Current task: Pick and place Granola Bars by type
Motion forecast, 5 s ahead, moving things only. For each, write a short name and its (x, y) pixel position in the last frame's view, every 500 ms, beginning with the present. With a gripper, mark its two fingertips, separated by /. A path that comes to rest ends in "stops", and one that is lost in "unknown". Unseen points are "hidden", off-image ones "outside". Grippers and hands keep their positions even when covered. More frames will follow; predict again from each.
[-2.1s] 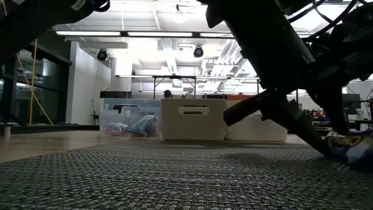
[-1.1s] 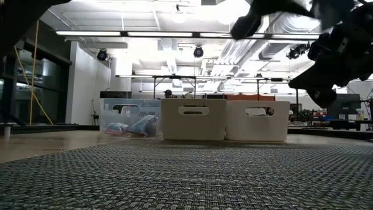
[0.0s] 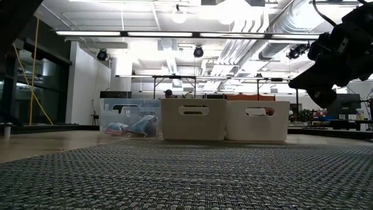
blue wrapped granola bar: hidden hidden (178, 26) (187, 61) hidden hidden hidden hidden hidden hidden hidden
robot's left gripper: outside outside (179, 31)/(182, 30) (188, 82)/(191, 82) (189, 106)/(195, 106) (189, 102)/(201, 100) (196, 26)/(204, 19) outside (124, 15)/outside (114, 35)/(112, 18) (102, 48)/(98, 31)
robot's right gripper: (290, 84)/(290, 84) (290, 84)/(290, 84) (290, 84)/(290, 84) (290, 84)/(290, 84) (290, 84)/(290, 84) (290, 84)/(290, 84) (290, 84)/(290, 84) (288, 80)/(288, 80) (288, 45)/(288, 45) (285, 3)/(285, 3) outside

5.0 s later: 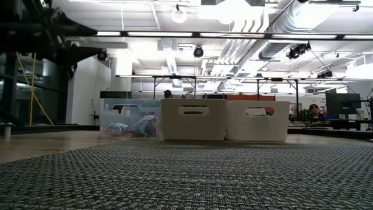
robot's left gripper: (102, 48)/(98, 31) (96, 52)/(87, 40) (94, 55)/(83, 47) (94, 55)/(83, 47) (96, 55)/(90, 51) (94, 53)/(93, 53) stops

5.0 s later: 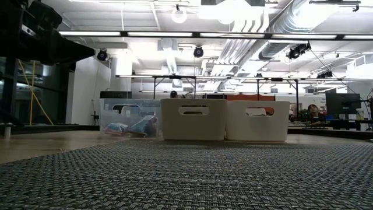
robot's right gripper: outside outside outside outside outside outside outside outside outside (335, 83)/(340, 81) (185, 31)/(187, 32)

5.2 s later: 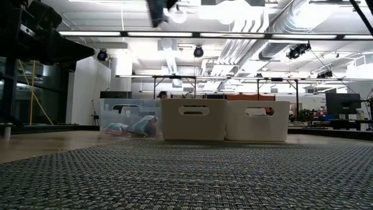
light blue wrapped granola bar: (156, 10) hidden hidden hidden hidden (192, 106) hidden hidden hidden hidden hidden
robot's right gripper: (159, 19)/(161, 20) outside outside (190, 32)/(191, 32) (188, 72)/(189, 73) (195, 106)/(196, 106) (195, 105)/(206, 104) (200, 49)/(212, 51) outside outside outside

